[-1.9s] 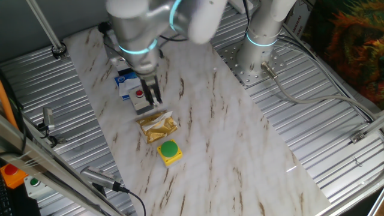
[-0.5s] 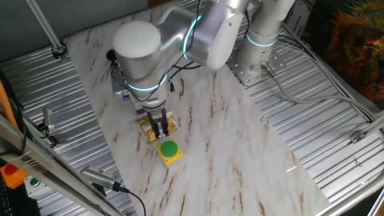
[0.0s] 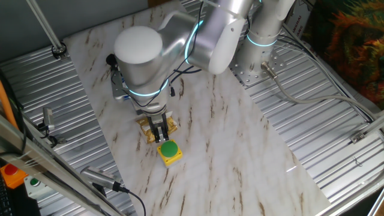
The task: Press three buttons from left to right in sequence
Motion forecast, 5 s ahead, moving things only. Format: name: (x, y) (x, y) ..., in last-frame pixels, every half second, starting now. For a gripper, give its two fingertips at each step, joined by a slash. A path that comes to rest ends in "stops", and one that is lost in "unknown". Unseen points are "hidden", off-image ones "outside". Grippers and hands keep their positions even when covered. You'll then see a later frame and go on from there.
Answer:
gripper: (162, 137)/(162, 137) (162, 135)/(162, 135) (162, 136)/(162, 136) (162, 135)/(162, 135) (162, 135)/(162, 135) (162, 139)/(162, 139) (168, 139)/(168, 139) (171, 146)/(171, 146) stops

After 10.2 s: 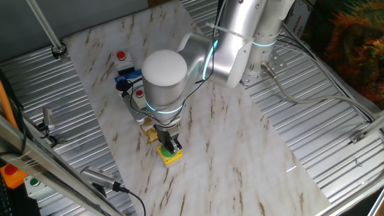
gripper: (168, 148)/(168, 148) (168, 148)/(168, 148) (168, 149)/(168, 149) (168, 149)/(168, 149) (168, 149)/(168, 149) (167, 147)/(167, 147) (169, 144)/(169, 144) (171, 142)/(171, 142) (171, 142)/(171, 142) (171, 133)/(171, 133) (162, 114)/(162, 114)

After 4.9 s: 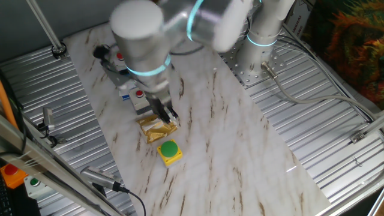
gripper: (163, 116)/(163, 116) (155, 116)/(155, 116) (154, 117)/(154, 117) (154, 117)/(154, 117) (154, 117)/(154, 117) (154, 117)/(154, 117) (153, 117)/(153, 117) (153, 117)/(153, 117) (154, 117)/(154, 117) (155, 116)/(155, 116) (158, 101)/(158, 101)

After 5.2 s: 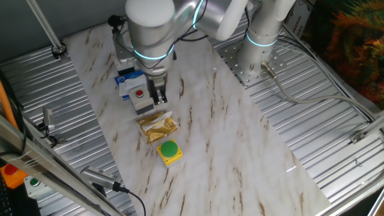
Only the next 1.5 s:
gripper: (157, 99)/(157, 99) (152, 89)/(152, 89) (145, 82)/(145, 82) (145, 81)/(145, 81)

